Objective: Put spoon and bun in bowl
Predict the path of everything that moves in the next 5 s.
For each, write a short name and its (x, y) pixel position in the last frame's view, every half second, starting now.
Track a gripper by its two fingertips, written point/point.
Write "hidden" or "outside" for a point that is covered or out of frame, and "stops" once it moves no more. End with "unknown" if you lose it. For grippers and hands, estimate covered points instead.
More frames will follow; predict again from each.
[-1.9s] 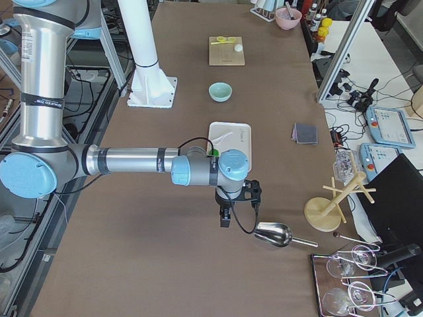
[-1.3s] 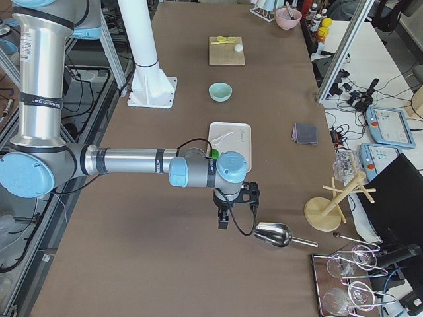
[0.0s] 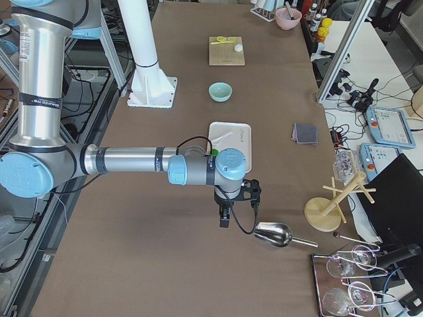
robot's left gripper: outside outside outside outside outside outside outside/(248, 3) (251, 4)/(246, 7) stops
robot's right gripper: (224, 199)/(223, 222) (223, 200)/(223, 222) (224, 199)/(224, 221) (224, 198)/(224, 221) (229, 188)/(231, 210) (240, 164)/(246, 184) (241, 137)/(251, 153) (231, 127)/(243, 139) (224, 129)/(235, 140) (221, 129)/(232, 140) (222, 132)/(228, 139)

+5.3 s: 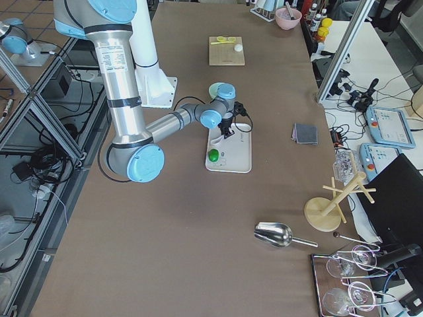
white spoon: (221, 138) (228, 132) (233, 123) (237, 105) (239, 90) (237, 86) (235, 85) (230, 84) (224, 84) (221, 85) (223, 88)
robot's left gripper: (251, 4)/(247, 7) (252, 4)/(247, 7) (251, 9)/(246, 13) (247, 23)/(241, 27) (242, 40)/(237, 44) (241, 45)/(236, 49) (238, 48)/(236, 49) (239, 43)/(238, 44) (243, 42)/(242, 43) stops
robot's right gripper: (222, 134)/(226, 138) (226, 132)/(228, 134) (239, 121)/(240, 123) (245, 100)/(246, 103) (244, 89)/(244, 91) (242, 85)/(242, 87) (241, 84)/(241, 86) (235, 84)/(235, 87) (228, 85)/(228, 87) stops

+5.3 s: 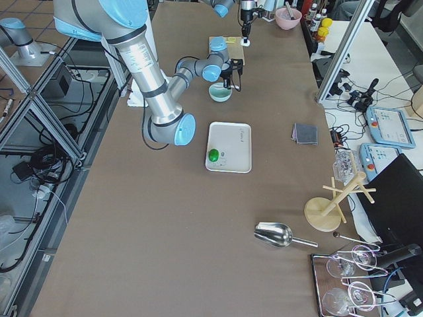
white bun: (245, 43) (238, 54) (231, 66) (223, 78) (221, 83) (221, 86) (221, 90) stops
robot's left gripper: (245, 44)/(244, 44) (244, 47)/(244, 48) (234, 64)/(234, 64) (224, 80)/(224, 80) (222, 82)/(221, 85) (221, 80)/(220, 84) (226, 77)/(225, 81) (239, 51)/(236, 58) (252, 14)/(249, 22) outside outside
robot's right gripper: (230, 86)/(229, 89) (236, 80)/(235, 91) (245, 89)/(245, 103) (247, 106)/(250, 121) (248, 110)/(252, 125) (254, 114)/(259, 129) (255, 124)/(261, 139) (248, 150)/(254, 166) (241, 166)/(245, 184) (235, 175)/(238, 195) (236, 182)/(237, 203)

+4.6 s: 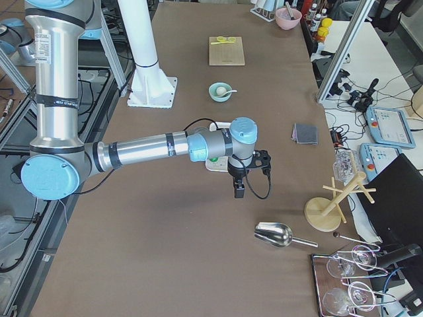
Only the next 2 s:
robot's right gripper: (235, 176)/(237, 196) (236, 183)/(237, 204) (231, 192)/(230, 214) (227, 196)/(225, 218) (227, 197)/(225, 219)

